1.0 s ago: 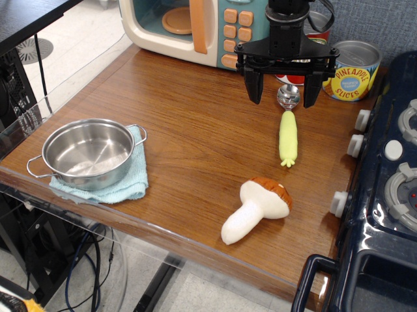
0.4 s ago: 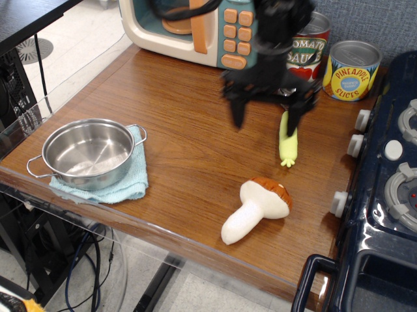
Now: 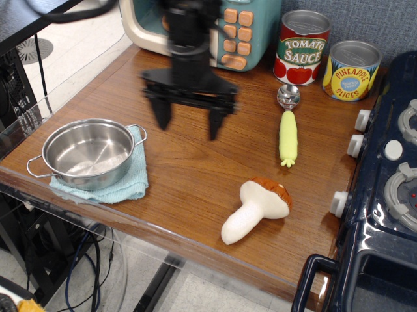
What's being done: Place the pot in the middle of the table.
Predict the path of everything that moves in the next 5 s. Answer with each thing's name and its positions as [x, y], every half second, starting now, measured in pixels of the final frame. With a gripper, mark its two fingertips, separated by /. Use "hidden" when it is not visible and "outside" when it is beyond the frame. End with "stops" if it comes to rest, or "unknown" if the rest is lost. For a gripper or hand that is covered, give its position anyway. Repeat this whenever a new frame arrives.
small steel pot: [88, 155] [88, 155] [88, 155] [91, 155] [91, 153] [146, 124] [201, 96] [220, 99] stops
black robot gripper: [163, 129]/[213, 139] [121, 147]/[166, 162] [109, 162]/[152, 182] [118, 167]/[136, 177] [118, 164]/[128, 171] [170, 137]/[178, 143] [222, 109]/[227, 115] [234, 111]/[245, 123] [231, 112]/[251, 131] [223, 96]/[254, 124] [220, 73]/[255, 102]

